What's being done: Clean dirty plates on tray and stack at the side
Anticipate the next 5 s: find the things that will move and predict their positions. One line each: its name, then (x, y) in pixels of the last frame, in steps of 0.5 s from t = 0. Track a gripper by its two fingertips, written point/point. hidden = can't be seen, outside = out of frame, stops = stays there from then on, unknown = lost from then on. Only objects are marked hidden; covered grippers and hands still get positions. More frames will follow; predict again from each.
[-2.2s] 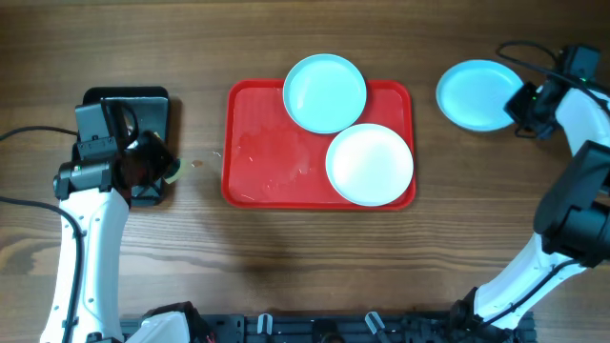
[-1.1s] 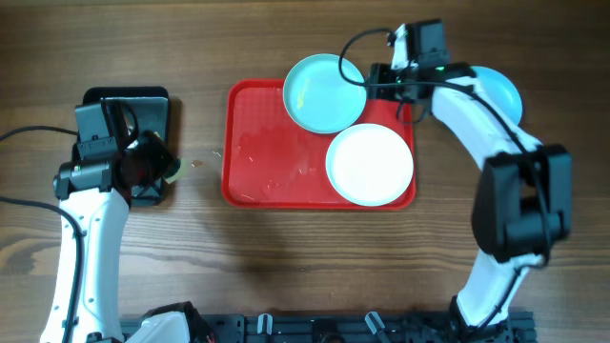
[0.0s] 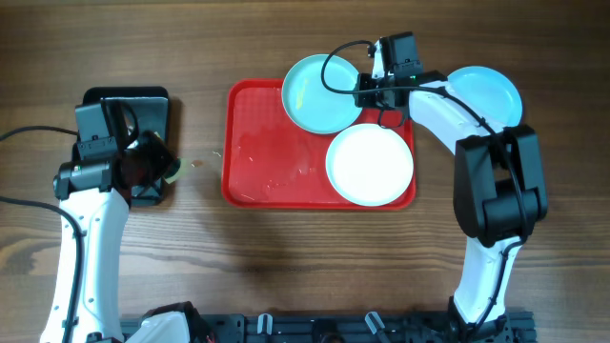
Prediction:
mint green plate: (323, 93) (306, 112) (287, 133) (277, 147) (273, 153) (274, 153) (277, 151) (275, 151) (272, 151) (272, 151) (272, 142)
green and yellow sponge: (165, 160) (182, 155) (202, 149) (231, 143) (258, 146) (271, 151) (273, 150) (265, 148) (243, 145) (264, 156) (227, 157)
robot's left gripper: (163, 157)/(163, 157) (163, 157)/(163, 157) (187, 148)/(187, 148) (235, 143)/(235, 143) (267, 146)/(267, 146) (275, 153)/(275, 153) (274, 152)/(274, 152) (269, 153)/(269, 153) (235, 143)/(235, 143) (267, 161)/(267, 161) (226, 154)/(226, 153)
robot's right gripper: (355, 93)/(366, 94) (357, 97)/(357, 97) (320, 126)/(320, 126) (314, 136)/(314, 136) (310, 139)/(310, 139) (312, 137)/(312, 137) (313, 137)/(313, 137) (313, 137)/(313, 137) (310, 138)/(310, 138) stops

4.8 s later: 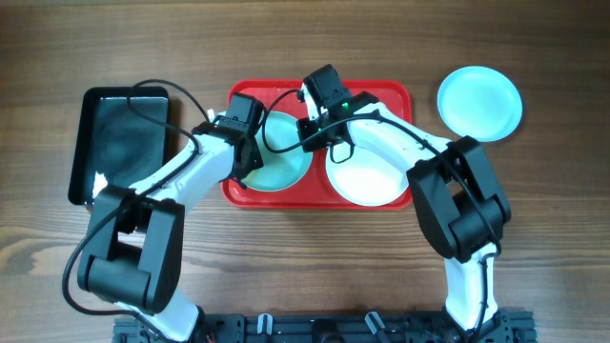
mint green plate: (272, 151) (273, 129) (279, 105) (274, 77) (367, 64) (475, 86) (482, 102) stops
white plate: (370, 165) (370, 165) (370, 165) (370, 165) (370, 165) (370, 165) (370, 165) (370, 165) (365, 165) (354, 160) (328, 154)
green and yellow sponge: (248, 160) (195, 153) (148, 158) (143, 160) (145, 161) (145, 161) (145, 160) (145, 160) (145, 160) (162, 153) (211, 143)
robot's left gripper: (236, 164)/(236, 164) (214, 137)/(214, 137) (140, 158)/(140, 158) (140, 159)/(140, 158) (141, 160)/(141, 160) (142, 161)/(142, 160) (141, 159)/(141, 159) (141, 159)/(141, 159) (141, 159)/(141, 158) (142, 158)/(142, 158) (216, 138)/(216, 138)
robot's right gripper: (309, 139)/(309, 139) (312, 126)/(312, 126) (297, 78)/(297, 78) (273, 50)/(273, 49) (401, 56)/(402, 56) (537, 98)/(538, 99) (493, 93)/(522, 111) (379, 120)/(402, 110) (384, 154)/(402, 147) (389, 168)/(402, 168) (366, 150)/(367, 150)

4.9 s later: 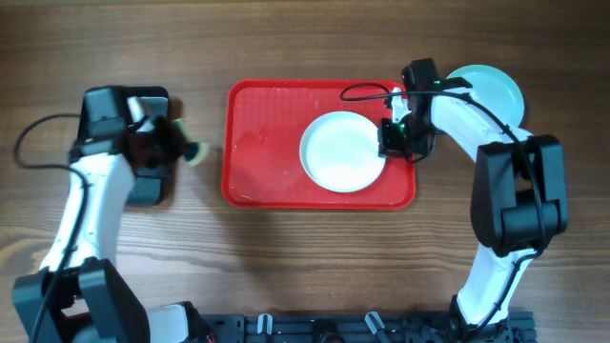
white plate: (343, 152) (285, 161) (286, 160) (286, 160) (286, 159) (293, 146) (300, 132) (301, 106) (303, 92) (344, 106) (458, 68)
green and yellow sponge: (189, 143) (273, 144) (280, 152) (261, 155) (276, 154) (235, 145) (193, 135) (161, 133) (152, 142) (157, 148) (158, 148)
robot's left gripper: (186, 143)/(186, 143) (273, 140)/(273, 140) (284, 154)/(284, 154) (253, 155)/(253, 155) (279, 155)/(279, 155) (249, 164)/(249, 164) (227, 132)/(227, 132) (144, 133)/(145, 133) (152, 145)/(152, 145) stops
robot's right gripper: (381, 155)/(381, 155) (323, 153)/(323, 153) (323, 149)/(323, 149) (323, 149)/(324, 149) (323, 149)/(324, 149) (323, 150)/(323, 150) (332, 144)/(332, 144) (320, 70)/(320, 69) (293, 49)/(293, 49) (336, 75)/(337, 75) (520, 91)/(521, 91)

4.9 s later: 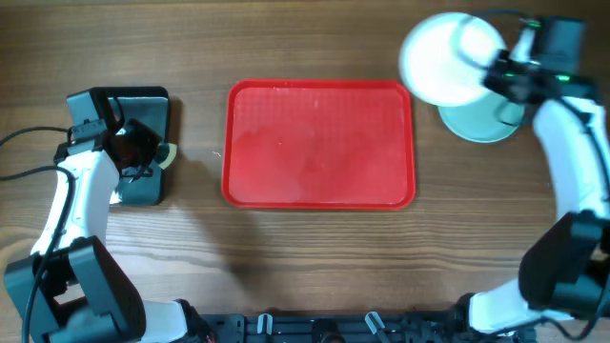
white plate: (453, 59) (481, 103) stops
green and yellow sponge: (158, 149) (157, 147) (147, 130) (126, 147) (121, 151) stops
robot's left gripper: (154, 148)/(154, 147) (153, 145)/(153, 145) (141, 128)/(142, 127) (116, 156)/(137, 119) (113, 162)/(136, 121) (114, 163)/(138, 122) (115, 163)/(138, 122) (115, 164)/(138, 122) (115, 164)/(138, 122) (115, 164)/(138, 122) (140, 161)/(174, 130)
robot's right gripper: (499, 74)/(500, 74) (507, 98)/(539, 126) (468, 65)/(509, 87) (419, 73)/(469, 82) (472, 154)/(534, 162) (479, 178)/(543, 187) (462, 166)/(524, 162) (436, 172)/(486, 166) (440, 174)/(491, 173) stops

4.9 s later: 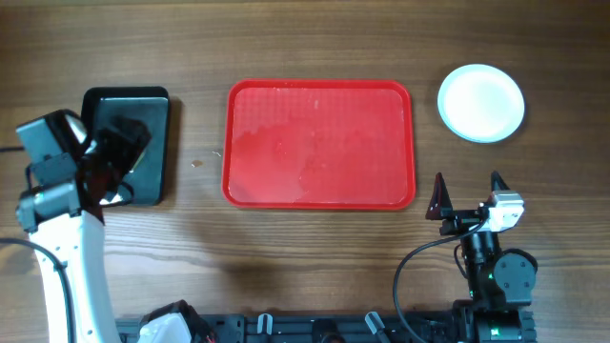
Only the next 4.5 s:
robot's left gripper: (120, 165)/(146, 125) (184, 162)/(231, 167) (183, 173)/(232, 184) (166, 181)/(214, 181) stops

